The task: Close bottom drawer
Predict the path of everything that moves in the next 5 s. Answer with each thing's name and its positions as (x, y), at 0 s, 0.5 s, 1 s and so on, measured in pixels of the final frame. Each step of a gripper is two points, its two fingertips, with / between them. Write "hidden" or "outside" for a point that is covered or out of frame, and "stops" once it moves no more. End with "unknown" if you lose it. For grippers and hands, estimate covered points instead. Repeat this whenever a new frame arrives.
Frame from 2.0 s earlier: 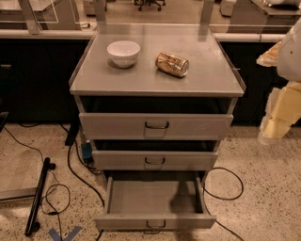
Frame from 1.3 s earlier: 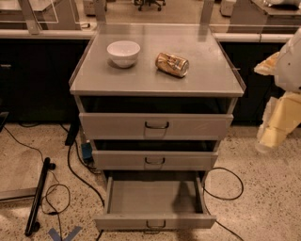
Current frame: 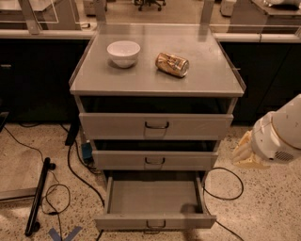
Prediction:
robot gripper with yellow fingers: (233, 155)/(234, 162) (233, 156)/(234, 163) (232, 157)/(233, 164) (221, 169)/(222, 175) (218, 174)/(219, 180) (216, 180)/(218, 185) (210, 185)/(211, 190) (201, 205)/(202, 210) (196, 216)/(197, 220) (192, 220)/(192, 224) (189, 220)/(190, 224)

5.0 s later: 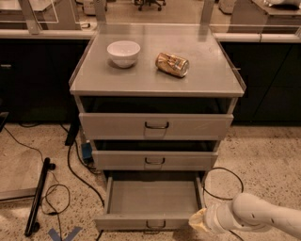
gray drawer with black handle: (155, 200) (155, 200) (155, 200) (155, 200) (155, 200) (155, 200) (155, 200) (156, 198) (155, 190) (154, 180) (154, 173)
robot gripper with yellow fingers: (189, 220)/(190, 224) (187, 223)/(188, 226) (185, 226)/(186, 229) (181, 228)/(182, 231) (178, 229)/(180, 232) (178, 229)/(179, 232) (178, 229)/(179, 232) (180, 221)/(177, 239) (182, 207)/(174, 237) (173, 196)/(171, 206) (172, 190)/(172, 193)

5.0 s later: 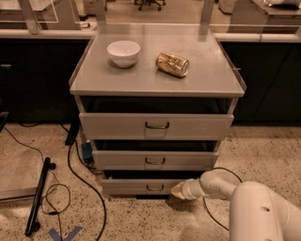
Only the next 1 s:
robot gripper with yellow fingers: (172, 190)/(172, 193) (174, 185)/(171, 201) (177, 180)/(170, 210)

